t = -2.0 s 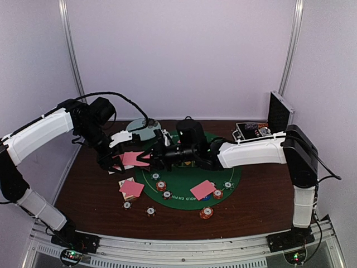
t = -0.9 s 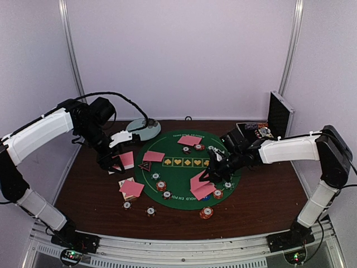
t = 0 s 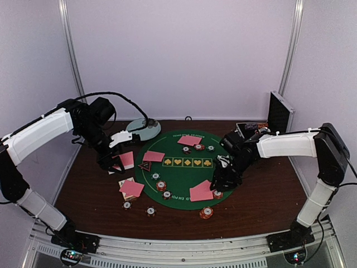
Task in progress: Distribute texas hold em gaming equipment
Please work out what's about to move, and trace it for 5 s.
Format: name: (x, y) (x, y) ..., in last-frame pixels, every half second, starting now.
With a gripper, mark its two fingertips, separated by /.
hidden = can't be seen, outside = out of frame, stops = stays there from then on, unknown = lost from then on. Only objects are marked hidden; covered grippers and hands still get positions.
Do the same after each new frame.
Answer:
red-backed black number card: (121, 161) (121, 161) (121, 161) (121, 161) (121, 161) (121, 161) (122, 160) (124, 160) (126, 159) (132, 158) (138, 158)
robot's right gripper: (211, 189)/(218, 190) (198, 167)/(217, 172) (162, 171)/(182, 177) (151, 164)/(170, 174) (141, 163)/(155, 173) (132, 156)/(144, 167) (122, 159)/(133, 170) (120, 161)/(129, 171) (126, 160)/(133, 169) (131, 159)/(135, 164) (139, 159)/(140, 160)

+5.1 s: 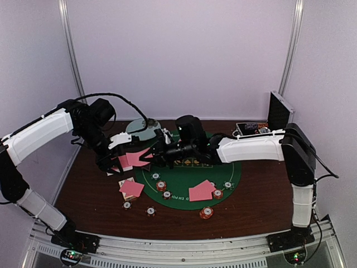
red-backed black number card: (139, 157) (161, 147) (177, 143) hidden (162, 162) (164, 163) (171, 163) (175, 163) stops
robot's right gripper: (140, 159)/(141, 160) (161, 154)/(161, 154) (179, 144)/(179, 144) (177, 149)/(177, 148) (175, 157)/(175, 156) (175, 169)/(176, 155) (177, 174)/(180, 154) (178, 147)/(193, 131) (182, 123)/(201, 124) (158, 146)/(173, 157) (137, 155)/(148, 169)

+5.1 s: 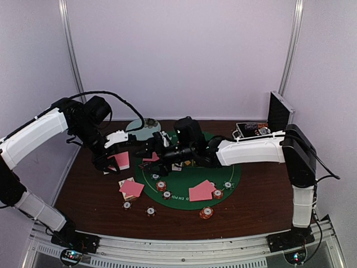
red-backed red number card: (117, 161) (118, 160) (119, 159) (121, 159) (124, 158) (127, 157) (127, 157) (128, 156) (136, 152) (167, 140) (192, 138)
robot's right gripper: (132, 156)/(143, 170) (121, 155)/(131, 169) (113, 157)/(122, 171) (117, 160)/(126, 172) (124, 157)/(132, 169) (125, 157)/(132, 166) (129, 153)/(135, 160) (132, 156)/(134, 157) (141, 150)/(141, 150) (170, 139)/(170, 139) (193, 139)/(193, 139)

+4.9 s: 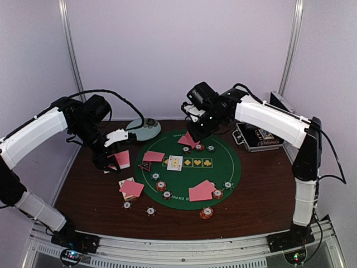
red-backed red number card: (192, 138) hidden (172, 154) (174, 160) (178, 164) (185, 164) stops
robot's right gripper: (193, 137)/(193, 137) (186, 141)/(186, 141) (185, 152)/(185, 152) (186, 159)/(186, 157) (186, 167)/(186, 160) (185, 173)/(188, 153) (176, 123)/(195, 108) (168, 136)/(189, 132) (144, 151)/(162, 161) (129, 154)/(144, 168) (120, 158)/(133, 173)

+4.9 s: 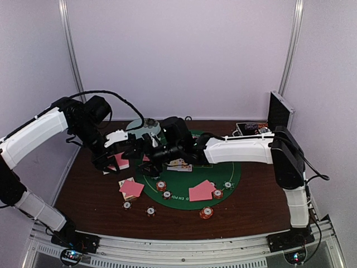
red-backed picture card: (117, 161) (117, 160) (118, 159) (121, 158) (123, 157) (125, 156) (126, 156) (127, 155) (144, 149) hidden hidden
robot's right gripper: (122, 157)/(135, 172) (112, 158)/(124, 173) (114, 161)/(125, 174) (120, 159)/(129, 170) (123, 157)/(132, 168) (125, 155)/(131, 163) (131, 152)/(134, 155) (134, 155)/(134, 156) (152, 146)/(153, 146) (191, 134)/(191, 134) (213, 134)/(213, 134)

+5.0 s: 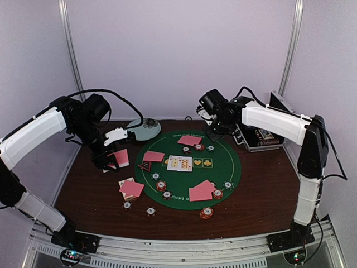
red-backed picture card: hidden hidden (186, 150) (186, 161) (188, 163) (191, 164) (194, 164) stops
robot's right gripper: (213, 133)/(213, 133) (201, 142)/(201, 142) (195, 151)/(195, 151) (195, 160)/(195, 160) (197, 168)/(197, 163) (197, 169)/(199, 147) (192, 115)/(210, 102) (189, 101)/(205, 106) (164, 123)/(178, 131) (137, 146)/(150, 157) (126, 152)/(136, 164)

